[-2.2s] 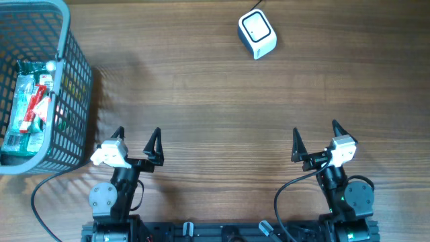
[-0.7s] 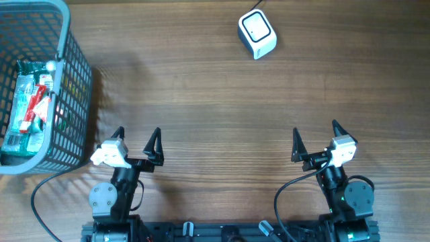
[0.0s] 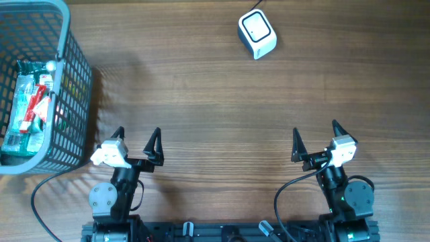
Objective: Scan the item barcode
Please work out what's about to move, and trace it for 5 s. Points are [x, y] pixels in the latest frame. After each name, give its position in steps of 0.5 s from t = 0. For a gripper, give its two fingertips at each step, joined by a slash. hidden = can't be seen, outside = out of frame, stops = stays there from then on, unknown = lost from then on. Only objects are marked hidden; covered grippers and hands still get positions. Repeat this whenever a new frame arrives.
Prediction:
red and white tissue pack: [43, 108] [43, 108] [43, 108] hidden [43, 108] [43, 108] [44, 108] [45, 109] hidden [48, 86] [60, 57]
green-lidded jar: [59, 119] [59, 119] [59, 119] hidden [59, 119] [59, 119] [60, 119] [61, 119] [60, 116] [53, 99] [72, 66]
robot's left gripper: [125, 128]/[156, 129] [122, 128]/[153, 128] [122, 125]/[154, 127] [92, 106]/[138, 123] [61, 6]/outside outside/[21, 38] [26, 112]/[54, 86] [44, 126]/[69, 101] [59, 129]/[73, 115] [56, 121]/[66, 112] outside

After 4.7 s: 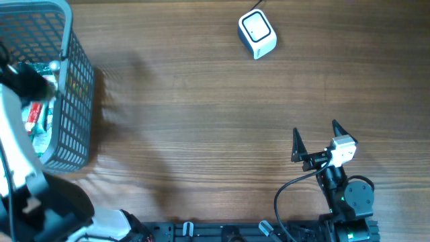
red and white tissue pack: [48, 86] [68, 38] [135, 41] hidden hidden hidden hidden hidden hidden hidden hidden
green-lidded jar: [50, 92] [86, 48] [151, 56] [185, 81] [186, 96] [188, 110] [188, 116] stops
robot's left gripper: [26, 92]/[36, 81] [26, 30]/[41, 20] [142, 53]/[158, 51] [186, 85]/[200, 86] [180, 104]/[194, 105] [181, 113]/[194, 112] [172, 113]/[202, 112] [176, 106]/[201, 104] [179, 108]/[198, 107] [179, 108]/[197, 108] [178, 111]/[191, 110]

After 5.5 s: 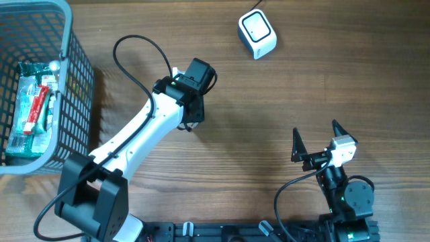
robot's left gripper: [176, 113]/[192, 113] [178, 114]/[192, 113] [177, 115]/[192, 114] [177, 115]/[192, 115] [167, 103]/[198, 102] [87, 94]/[89, 93] [72, 99]/[74, 97] [71, 102]/[76, 100] [78, 89]/[92, 81] outside [21, 65]/[48, 53]

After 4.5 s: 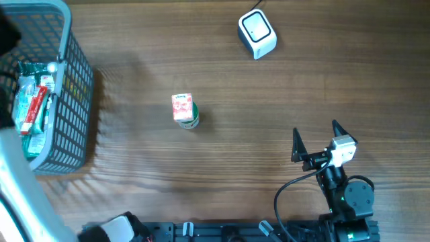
yellow bottle with silver cap: [67, 83] [67, 83] [67, 83] [66, 81] [49, 51] [82, 29] [222, 84] [254, 102] [254, 103] [248, 102] [240, 99]
robot's left gripper: outside [21, 65]/[48, 53] [49, 65]/[71, 59] [60, 76]/[70, 73] [12, 32]/[23, 28] [67, 9]/[80, 7] [216, 67]/[227, 68] [253, 88]/[262, 89] [254, 87]/[263, 88] [243, 91]/[251, 91] [233, 87]/[240, 86]

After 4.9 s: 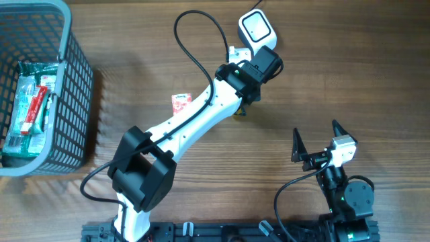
robot's left gripper: [234, 88]/[242, 88] [227, 93]/[237, 92] [217, 89]/[251, 86] [213, 77]/[250, 78] [199, 56]/[238, 62] [26, 7]/outside outside outside/[37, 88] [12, 114]/[47, 110] [23, 119]/[56, 115] [24, 119]/[57, 114]

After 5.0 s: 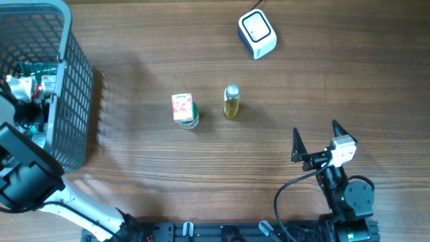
red and white tissue pack: [182, 107] [182, 107] [182, 107] [182, 107] [182, 107] [187, 108] [214, 110] stops
green-lidded jar: [188, 116] [188, 116] [188, 116] [188, 116] [188, 116] [191, 117] [216, 119] stops
green 3M package: [31, 110] [66, 101] [101, 91] [136, 82] [152, 113] [171, 115] [196, 113] [182, 114] [174, 115] stops
red stick packet: [34, 110] [67, 103] [101, 95] [135, 87] [157, 110] [173, 114] [193, 113] hidden hidden [181, 114] [181, 114]
robot's left gripper: [24, 119]/[57, 114] [44, 102]/[45, 102] [36, 10]/[38, 10] [135, 85]/[136, 85] [151, 113]/[152, 113] [173, 118]/[174, 117] [196, 116]/[197, 116] [183, 114]/[184, 114] [164, 116]/[192, 116] [131, 85]/[160, 74] [127, 92]/[155, 79]

